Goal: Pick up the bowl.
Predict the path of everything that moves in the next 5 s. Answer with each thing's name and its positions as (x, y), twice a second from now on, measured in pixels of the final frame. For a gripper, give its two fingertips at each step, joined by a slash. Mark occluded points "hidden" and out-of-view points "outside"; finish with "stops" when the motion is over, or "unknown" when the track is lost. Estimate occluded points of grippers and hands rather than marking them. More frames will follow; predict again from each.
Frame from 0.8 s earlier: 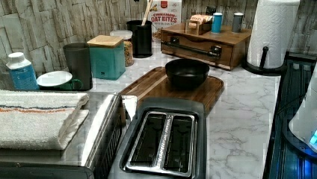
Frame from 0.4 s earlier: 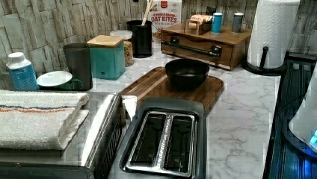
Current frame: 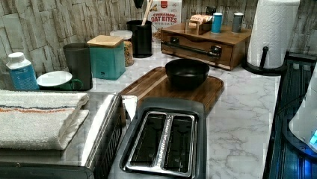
black bowl: (187, 74) (187, 74) (187, 74) (187, 74) (187, 74) (187, 74) (187, 74) (187, 74) (185, 74) (178, 70) (171, 66)
robot gripper: (137, 8)/(141, 8) (163, 22)/(168, 21) (181, 31)/(193, 30) (187, 35)/(212, 35) (191, 50)/(216, 52) (195, 60)/(220, 63) (197, 65)/(222, 67) (195, 72)/(218, 74) (204, 75)/(209, 78) (196, 70)/(200, 72) (189, 64)/(192, 66)

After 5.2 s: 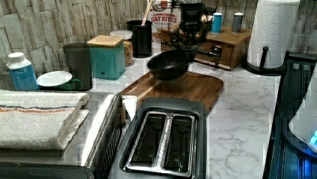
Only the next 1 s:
black bowl: (168, 65) (138, 44) (122, 27)
robot gripper: (186, 62)/(189, 63) (157, 36)/(160, 37) (138, 15)/(142, 15)

